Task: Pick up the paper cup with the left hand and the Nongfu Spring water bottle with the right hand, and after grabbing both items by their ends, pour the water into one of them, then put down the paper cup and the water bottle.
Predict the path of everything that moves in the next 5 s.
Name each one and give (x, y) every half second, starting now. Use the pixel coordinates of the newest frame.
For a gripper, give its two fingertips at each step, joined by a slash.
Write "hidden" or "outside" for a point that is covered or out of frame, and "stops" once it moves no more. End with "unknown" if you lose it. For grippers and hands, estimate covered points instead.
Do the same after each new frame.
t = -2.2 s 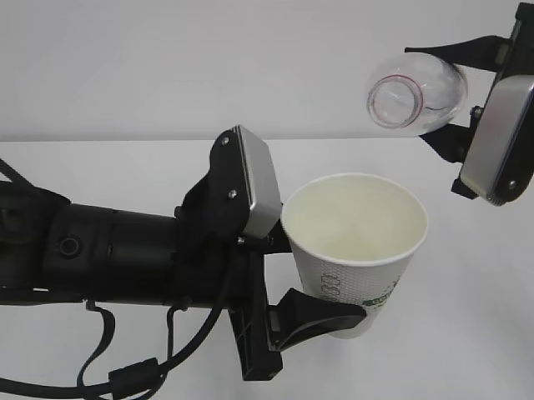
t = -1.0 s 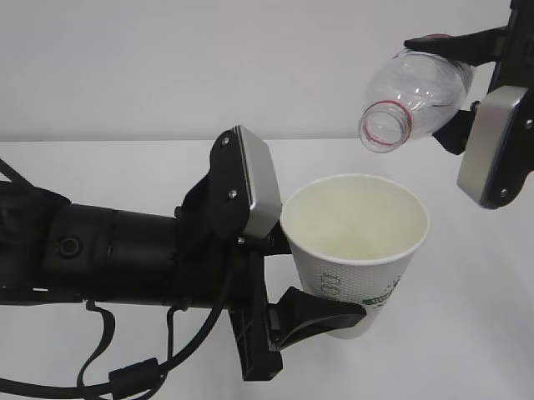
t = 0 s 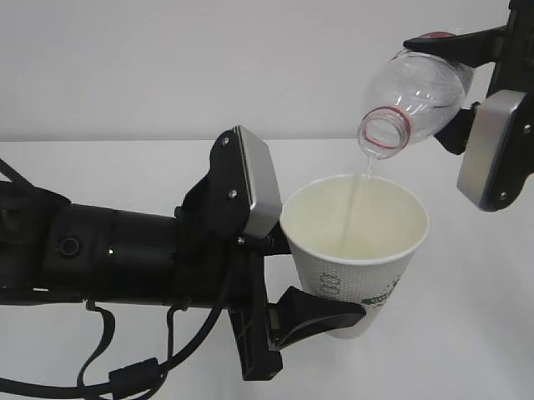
white paper cup: (354, 249) (346, 237) (343, 227) (339, 217) (337, 210) (336, 214) (335, 216) (335, 216) (335, 216) (336, 216) (340, 218)
clear water bottle with red label: (423, 90) (424, 87) (428, 84) stops
robot's left gripper: (340, 259)/(360, 316) (331, 246)/(354, 298) (329, 239)/(353, 289) (326, 227)/(351, 275) stops
robot's right gripper: (398, 96)/(407, 47) (400, 92)/(410, 43) (407, 88)/(418, 39) (412, 89)/(422, 40) stops

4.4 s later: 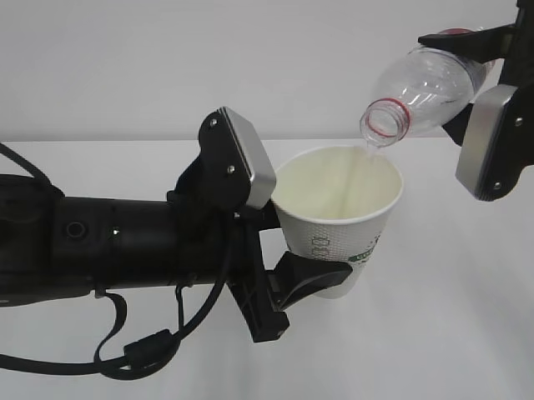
white paper cup: (335, 216) (339, 218) (343, 220) (345, 221) (347, 226) (347, 229) stops
robot's left gripper: (323, 228)/(348, 274) (323, 228)/(348, 274) (330, 231)/(354, 280) (335, 232)/(358, 281) (336, 238)/(358, 289) stops

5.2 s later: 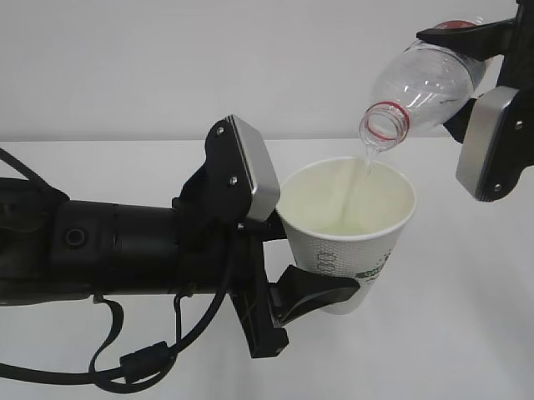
white paper cup: (345, 230) (345, 230) (345, 230) (345, 230) (345, 230) (347, 229) (347, 240) (347, 245) (348, 248) (350, 252) (350, 252)
robot's left gripper: (333, 239)/(355, 289) (333, 240)/(354, 289) (332, 240)/(354, 289) (332, 240)/(354, 289) (336, 239)/(358, 289) (337, 238)/(358, 288) (334, 253)/(355, 302) (334, 253)/(355, 302) (336, 260)/(355, 312) stops

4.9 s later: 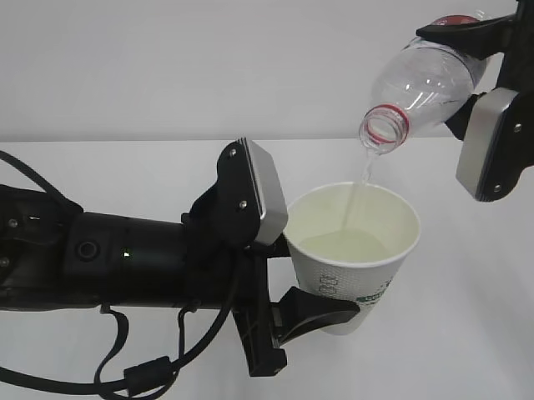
clear water bottle with red label: (429, 81) (429, 81) (429, 80) (429, 80) (430, 77) (432, 69) (435, 62) (438, 47) (440, 43) (445, 50) (448, 65)
robot's right gripper: (413, 83)/(421, 35) (413, 83)/(421, 36) (413, 83)/(421, 35) (413, 82)/(421, 35) (414, 81)/(422, 33) (411, 79)/(423, 29) (407, 76)/(425, 25) (404, 74)/(428, 25) (402, 73)/(430, 27) (401, 71)/(432, 34) (400, 69)/(432, 40)

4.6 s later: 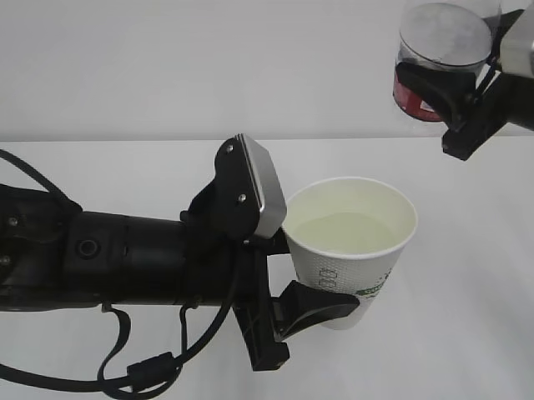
clear water bottle with red label: (446, 52) (449, 70) (452, 88) (455, 106) (483, 139) (519, 185) (526, 203) (521, 214) (506, 205) (494, 145) (478, 146)
robot's right gripper: (401, 72)/(432, 37) (400, 69)/(432, 40) (401, 86)/(432, 58) (410, 126)/(442, 104) (439, 162)/(474, 147) (490, 203)/(530, 195) (497, 206)/outside (479, 232)/(517, 224) (471, 220)/(509, 213) (465, 153)/(503, 145) (445, 156)/(480, 148)

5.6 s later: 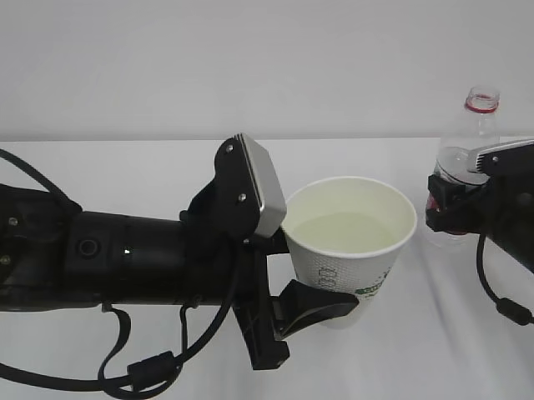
white paper cup: (348, 247) (348, 247) (348, 247) (348, 247) (348, 247) (347, 247) (339, 230) (310, 200) (252, 165) (191, 142) (134, 133)
robot's left gripper: (334, 255)/(354, 304) (334, 255)/(354, 304) (334, 254)/(354, 304) (334, 254)/(354, 303) (334, 254)/(354, 303) (334, 254)/(354, 303) (329, 252)/(350, 301) (308, 212)/(335, 250) (251, 186)/(279, 210) (191, 156)/(220, 169) (129, 140)/(160, 147)
robot's right gripper: (434, 183)/(466, 176) (435, 178)/(485, 172) (437, 188)/(488, 184) (442, 197)/(494, 191) (463, 204)/(518, 199) (482, 226)/outside (490, 221)/outside stops

